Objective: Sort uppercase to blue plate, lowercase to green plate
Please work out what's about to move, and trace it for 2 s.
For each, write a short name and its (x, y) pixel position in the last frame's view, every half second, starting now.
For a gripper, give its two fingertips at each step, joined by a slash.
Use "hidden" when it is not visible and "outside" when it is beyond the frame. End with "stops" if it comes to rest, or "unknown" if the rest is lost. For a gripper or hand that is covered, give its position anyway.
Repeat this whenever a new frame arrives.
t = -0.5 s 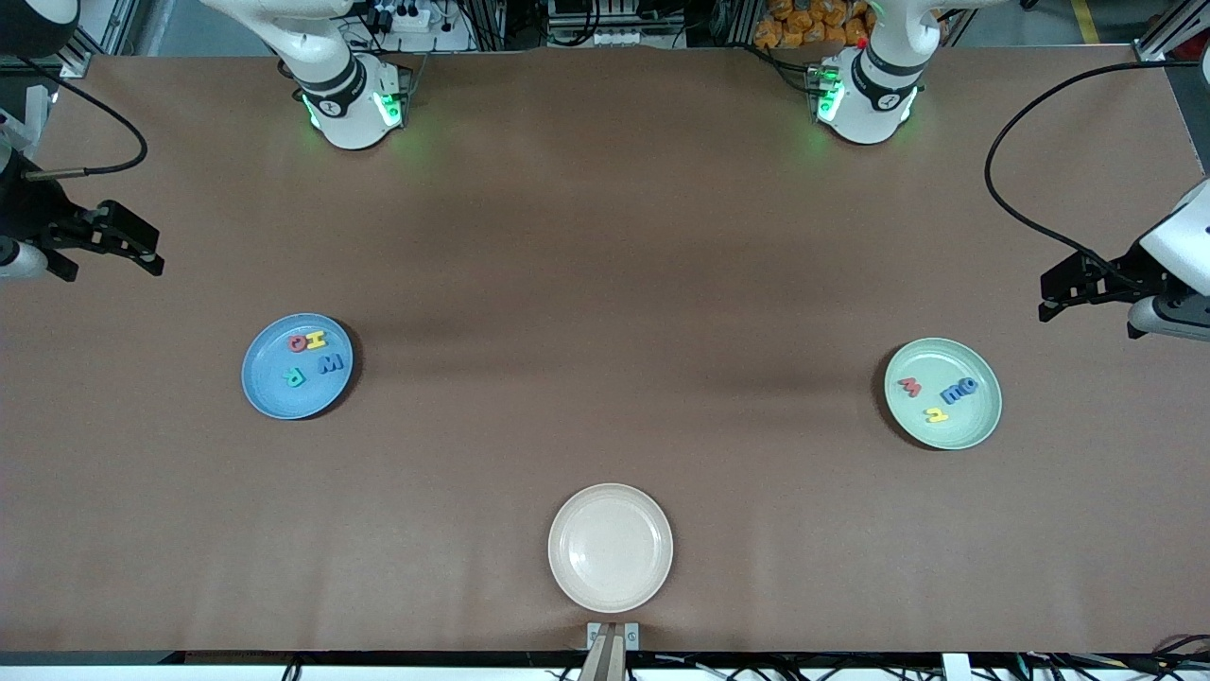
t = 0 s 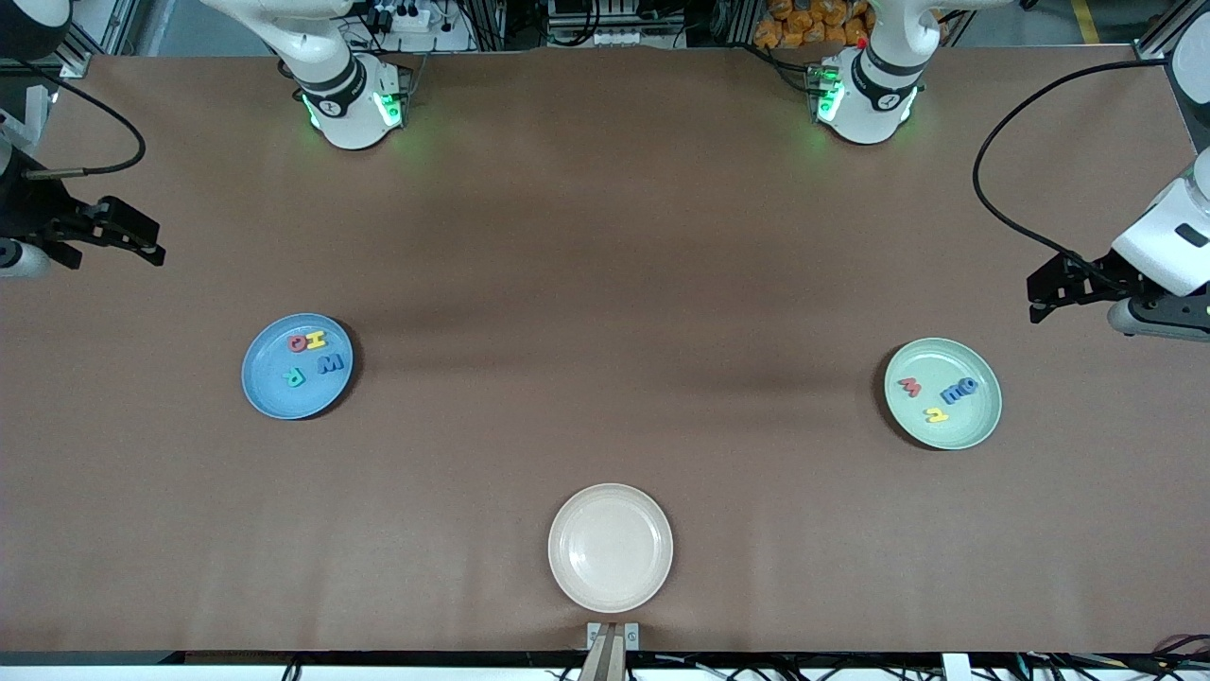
robot's left gripper: (1036, 318)/(1121, 329) (1039, 305)/(1124, 313) (1043, 296)/(1126, 303) (1050, 276)/(1135, 284) (1041, 275)/(1123, 277)

